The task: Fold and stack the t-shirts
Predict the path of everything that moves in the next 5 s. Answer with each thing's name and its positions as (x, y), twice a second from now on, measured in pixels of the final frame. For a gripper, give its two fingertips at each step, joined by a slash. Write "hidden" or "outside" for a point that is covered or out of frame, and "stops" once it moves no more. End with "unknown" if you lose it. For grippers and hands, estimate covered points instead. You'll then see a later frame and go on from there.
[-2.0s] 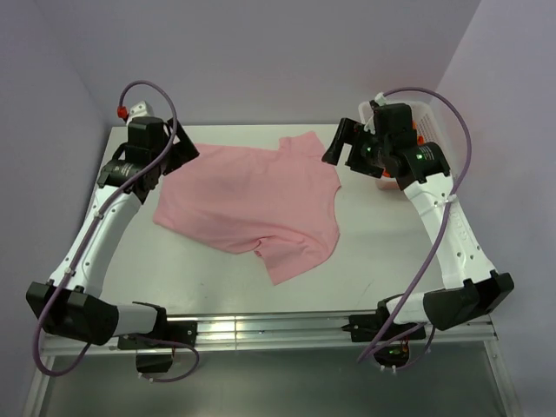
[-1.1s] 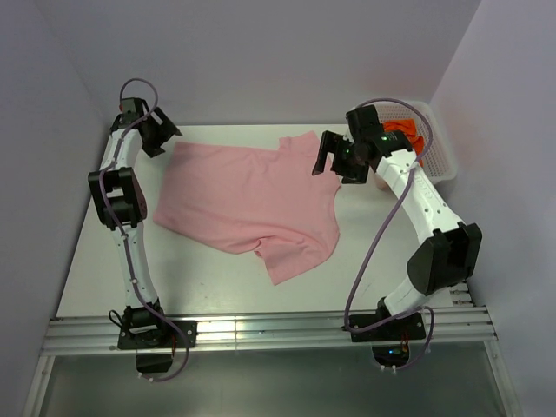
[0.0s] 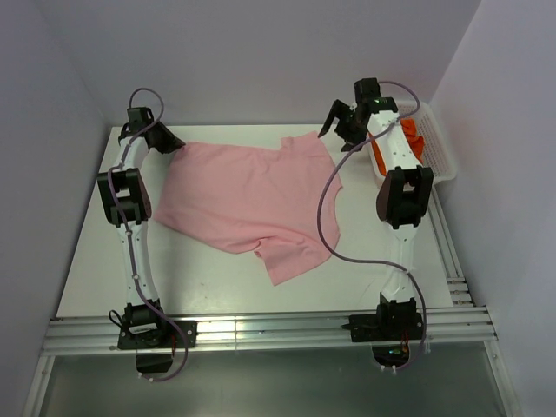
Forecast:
pink t-shirt: (256, 201) (257, 201) (259, 202) (260, 202) (267, 193) (280, 178) (276, 164) (268, 135) (258, 103) (261, 199) (259, 212)
robot's left gripper: (183, 145)/(184, 144) (196, 155)/(196, 154) (214, 154)/(215, 154) (214, 157)/(214, 157) (210, 145)/(210, 145) (183, 121)/(183, 121) (174, 124)/(174, 124) (166, 71)/(166, 71) (139, 70)/(139, 70) (172, 219)/(172, 219) (168, 211)/(168, 211)
robot's right gripper: (319, 137)/(341, 150) (313, 134)/(330, 150) (311, 136)/(323, 150) (315, 148)/(315, 148) (321, 132)/(321, 132) (343, 116)/(343, 116) (353, 127)/(353, 127) (344, 73)/(344, 73) (342, 84)/(342, 84) (327, 232)/(327, 232) (330, 225)/(330, 225)

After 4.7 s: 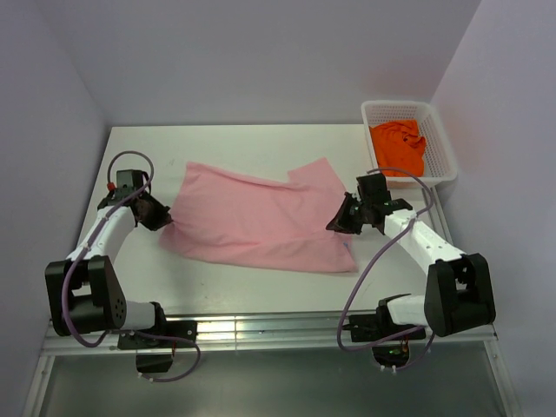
pink t-shirt: (261, 222) (257, 203) (254, 197) (253, 230) (249, 232) (249, 235) (249, 236) (249, 236) (250, 235) stops
robot's left gripper: (170, 219)/(170, 219) (160, 160)/(160, 160) (67, 182)/(67, 182) (99, 125)/(99, 125) (152, 154)/(166, 137) (151, 157)/(170, 136) (181, 176)/(184, 173) (190, 165)/(191, 164) (190, 155)/(192, 153) (153, 124)/(157, 120) (179, 179)/(179, 179)
robot's right gripper: (328, 227)/(328, 227) (334, 167)/(334, 167) (423, 174)/(423, 174) (391, 125)/(391, 125) (313, 126)/(340, 131) (320, 133)/(347, 140) (306, 179)/(306, 179) (308, 169)/(308, 169) (319, 155)/(324, 159) (318, 122)/(334, 134) (317, 176)/(317, 176)

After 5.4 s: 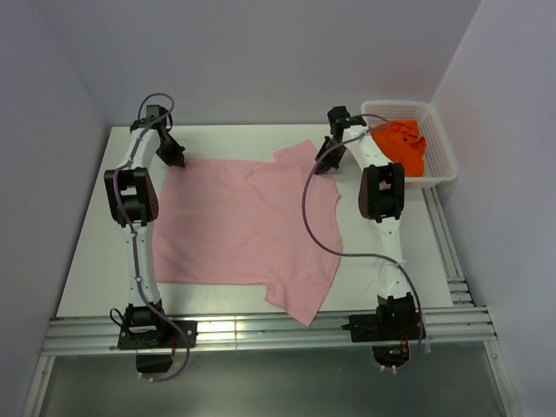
pink t-shirt: (249, 226) (250, 211) (250, 211) (250, 211) (250, 211) (250, 211) (250, 210) (250, 208) (250, 206) stops
robot's left gripper: (183, 166)/(183, 166) (180, 150)/(188, 138) (150, 122)/(163, 104) (170, 231)/(187, 215) (167, 247)/(185, 229) (170, 250)/(187, 233) (168, 252)/(184, 236) (158, 263)/(170, 247) (160, 276)/(168, 263) (157, 279)/(165, 267) (161, 265)/(161, 265)
robot's right gripper: (317, 174)/(317, 174) (322, 132)/(326, 137) (326, 102)/(347, 119) (326, 245)/(353, 256) (308, 283)/(334, 294) (289, 293)/(309, 304) (305, 297)/(305, 297) (326, 277)/(326, 277) (331, 261)/(331, 261) (336, 255)/(336, 255) (339, 254)/(339, 254)

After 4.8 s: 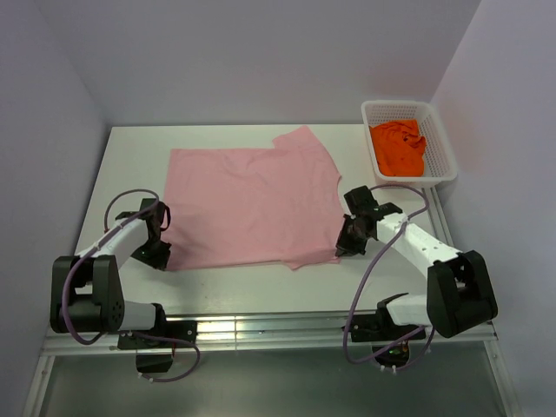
pink t-shirt: (252, 205) (252, 197) (252, 190) (252, 186) stops
robot's left gripper: (161, 269)/(162, 268) (158, 237)/(158, 237) (160, 209)/(160, 209) (157, 180)/(172, 158) (144, 180)/(161, 157) (149, 195)/(167, 174) (148, 199)/(167, 178) (149, 205)/(168, 184) (147, 205)/(166, 184) (148, 204)/(167, 183) (147, 194)/(166, 174)
robot's right gripper: (338, 254)/(338, 254) (339, 241)/(339, 241) (332, 205)/(332, 205) (312, 150)/(334, 162) (304, 181)/(304, 181) (302, 200)/(302, 200) (308, 194)/(308, 194) (310, 197)/(310, 197) (306, 189)/(306, 189) (274, 144)/(294, 158) (306, 176)/(306, 176)

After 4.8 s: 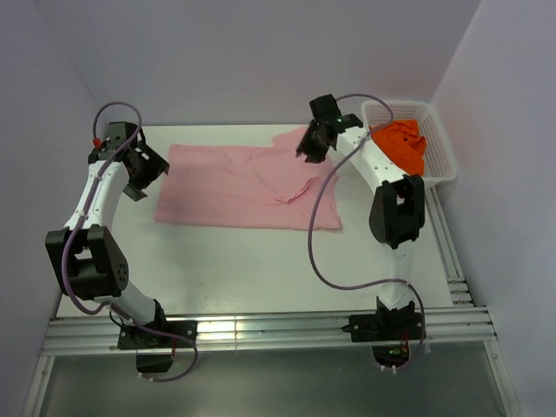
pink t-shirt: (253, 185) (253, 185) (253, 184) (251, 183) (251, 182) (251, 182) (251, 182) (251, 183) (255, 192) (259, 202) (259, 222)
robot's left gripper: (146, 194)/(165, 174) (149, 198)/(168, 178) (146, 201)/(166, 181) (146, 200)/(165, 180) (156, 166)/(173, 147) (163, 220)/(183, 200) (159, 227)/(176, 207) (157, 233)/(174, 214) (165, 222)/(166, 221) (166, 232)/(166, 232) (155, 242)/(174, 215)
robot's right gripper: (297, 156)/(304, 160) (306, 201)/(306, 201) (303, 194)/(303, 194) (275, 161)/(291, 170) (317, 114)/(334, 127) (336, 203)/(358, 216) (333, 216)/(354, 227) (328, 215)/(339, 221) (331, 221)/(331, 221) (347, 241)/(347, 241) (343, 218)/(371, 231)

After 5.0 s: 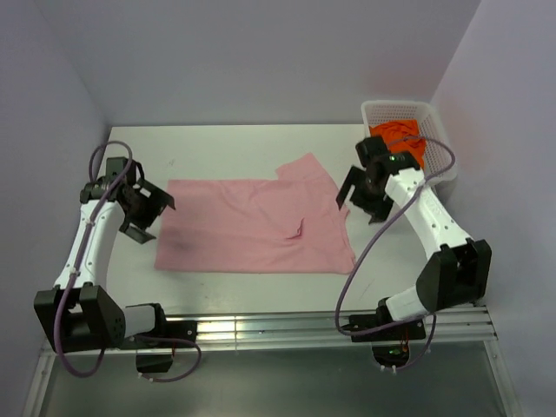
robot's left gripper: (155, 235)/(173, 209) (165, 172)/(179, 151) (168, 172)/(183, 151) (166, 178)/(180, 157) (161, 182)/(176, 164) (163, 185)/(177, 170) (172, 179)/(172, 179) (172, 174)/(172, 174) (163, 162)/(163, 162) (145, 203)/(149, 199) (134, 210)/(152, 186)
robot's right gripper: (342, 208)/(369, 221) (311, 148)/(333, 158) (309, 156)/(328, 167) (305, 161)/(314, 167) (309, 166)/(309, 166) (309, 166)/(309, 166) (309, 166)/(309, 166) (313, 165)/(313, 165) (322, 152)/(322, 152) (330, 214)/(331, 214) (320, 203)/(347, 214)

